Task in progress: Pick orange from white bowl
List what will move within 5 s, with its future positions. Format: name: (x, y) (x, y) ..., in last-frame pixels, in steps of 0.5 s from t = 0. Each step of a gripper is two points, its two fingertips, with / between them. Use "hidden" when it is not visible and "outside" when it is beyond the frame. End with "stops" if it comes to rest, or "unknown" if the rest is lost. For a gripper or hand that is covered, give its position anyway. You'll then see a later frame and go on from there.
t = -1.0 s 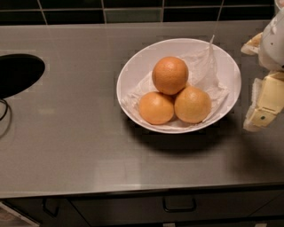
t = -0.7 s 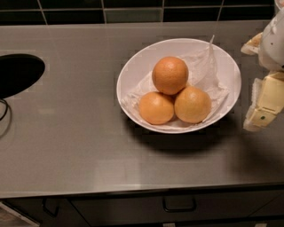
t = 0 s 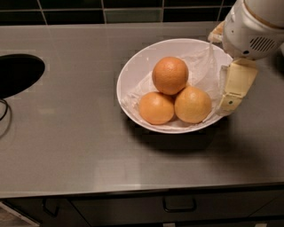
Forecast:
robot gripper: (220, 113)/(210, 39) (208, 108)/(199, 34) (201, 104)/(193, 34) (193, 101)/(187, 36) (184, 99)/(180, 42) (176, 96)/(174, 48) (172, 96)/(170, 52) (170, 96)/(168, 54) (168, 97)/(166, 56) (167, 98)/(166, 58) (167, 99)/(166, 59)

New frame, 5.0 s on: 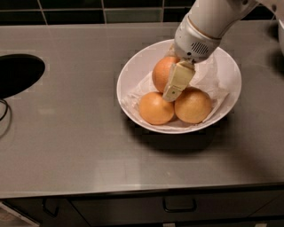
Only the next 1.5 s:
orange: (170, 75) (170, 75) (170, 74) (169, 66)
robot gripper: (167, 99)/(166, 59) (166, 96)/(166, 62) (166, 94)/(166, 63) (165, 88)/(165, 53)

